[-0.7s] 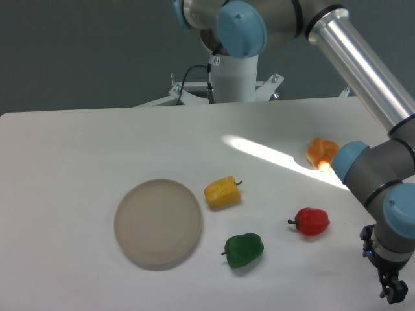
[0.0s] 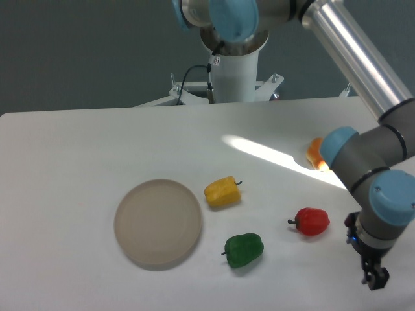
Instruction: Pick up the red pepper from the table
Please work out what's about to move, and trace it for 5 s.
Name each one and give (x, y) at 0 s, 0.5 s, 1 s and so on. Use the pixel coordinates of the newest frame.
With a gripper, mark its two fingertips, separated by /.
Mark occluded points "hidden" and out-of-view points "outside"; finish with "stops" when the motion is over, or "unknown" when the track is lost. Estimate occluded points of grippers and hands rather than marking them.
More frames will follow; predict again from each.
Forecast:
red pepper: (311, 222) (311, 222) (311, 222) (311, 222) (311, 222) (311, 222) (311, 222) (312, 222) (311, 213) (309, 197) (307, 192)
gripper: (369, 283)/(354, 245) (339, 250)/(327, 214) (325, 235)/(315, 200) (318, 237)/(308, 203) (322, 238)/(312, 205) (319, 237)/(310, 204) (316, 238)/(307, 206) (314, 238)/(307, 210) (316, 232)/(311, 213) (309, 209)/(305, 189) (308, 207)/(303, 186)

